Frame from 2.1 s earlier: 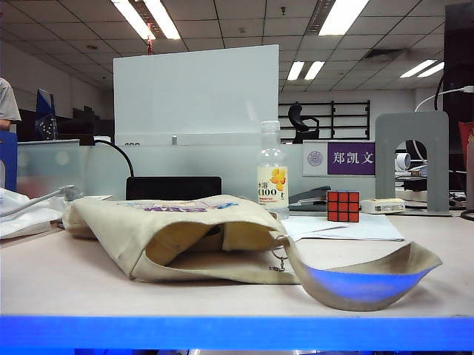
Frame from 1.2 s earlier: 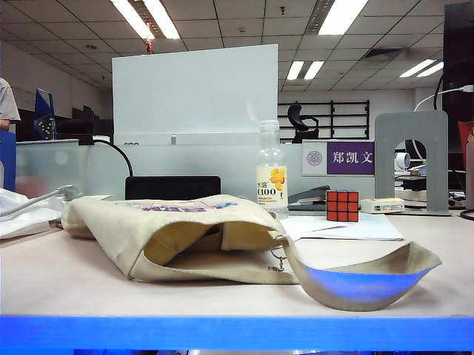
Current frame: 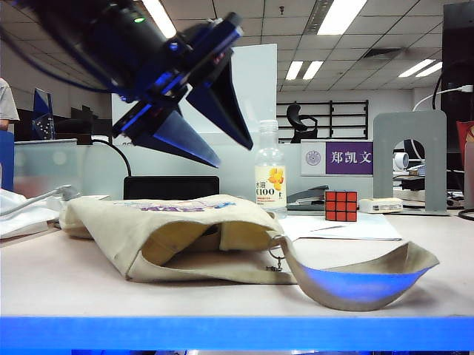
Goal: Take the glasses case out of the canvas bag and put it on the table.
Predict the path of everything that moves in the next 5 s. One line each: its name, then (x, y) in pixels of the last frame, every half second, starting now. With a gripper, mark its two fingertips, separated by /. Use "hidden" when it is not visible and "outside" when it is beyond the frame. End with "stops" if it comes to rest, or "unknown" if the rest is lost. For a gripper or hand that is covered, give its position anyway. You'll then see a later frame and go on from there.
beige canvas bag: (200, 241) (200, 241) (200, 241) (199, 240) (201, 240) (201, 240) (201, 240) (202, 240) (203, 240) (195, 210) (221, 157)
left gripper: (219, 166)/(251, 148) (230, 225)/(284, 195) (309, 260)/(377, 232) (337, 223)/(348, 219) (352, 39)/(368, 31) (287, 133)/(325, 111) (297, 176)/(326, 171) (347, 226)/(377, 229) (364, 281)/(376, 291) (354, 103)/(364, 104) outside
right gripper: outside outside outside (459, 153)/(454, 106) (462, 153)/(455, 109) (471, 165)/(454, 125) (473, 183)/(451, 140) (472, 183)/(452, 139) (466, 177)/(445, 128) (463, 170)/(439, 104) (452, 158)/(432, 93)

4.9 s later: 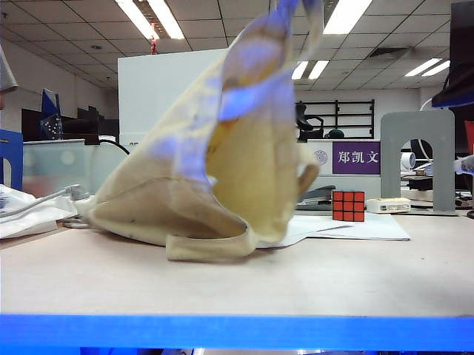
beige canvas bag: (218, 159) (234, 150) (239, 148) (251, 148) (260, 148) (252, 148) (247, 139) (257, 144) (252, 153) (245, 159) (253, 153)
right gripper: (454, 167)/(433, 102) (434, 102)/(419, 43) (360, 26)/(350, 0) (272, 73)/(250, 3) (305, 66)/(283, 5) (333, 81)/(326, 25) (306, 113)/(289, 92) (294, 128)/(273, 101) (241, 71)/(215, 42) (191, 63)/(155, 20) (262, 108)/(210, 92)

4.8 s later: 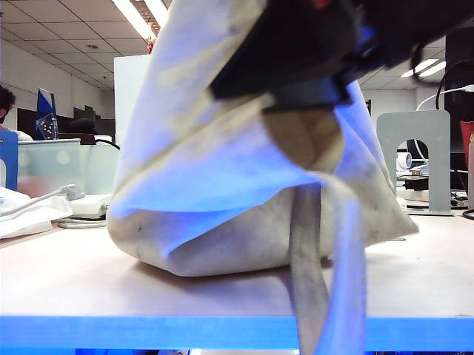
beige canvas bag: (252, 149) (253, 157) (255, 159) (255, 160) (254, 163) (255, 168) (255, 170) (256, 166) (256, 165) (256, 166) (256, 169)

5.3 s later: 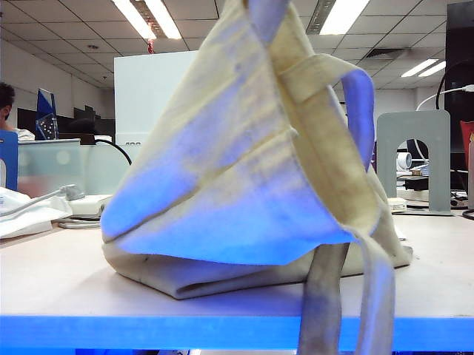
beige canvas bag: (255, 173) (250, 166) (249, 148) (243, 148) (246, 151) (240, 154) (240, 154) (241, 153) (248, 146) (249, 136) (240, 136)
right gripper: outside outside (265, 7)/(256, 0) outside outside outside outside (192, 32)/(206, 32) (196, 76)/(203, 82) (242, 87)/(248, 94) (167, 112)/(175, 119)

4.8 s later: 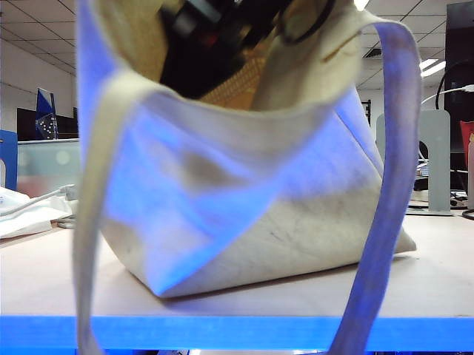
beige canvas bag: (234, 139) (253, 128) (271, 117) (211, 95) (154, 74) (175, 101) (171, 62) (179, 98) (141, 92) (153, 84) (234, 29)
right gripper: (157, 100)/(164, 107) (188, 139)/(197, 146) (218, 177)/(229, 185) outside outside outside outside outside outside outside outside

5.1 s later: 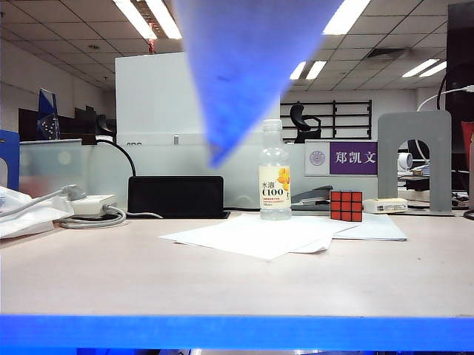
beige canvas bag: (256, 15) (289, 62) (277, 72) (227, 116) (256, 133) (265, 136) (265, 139) (243, 144) (221, 144) (215, 74) (232, 35)

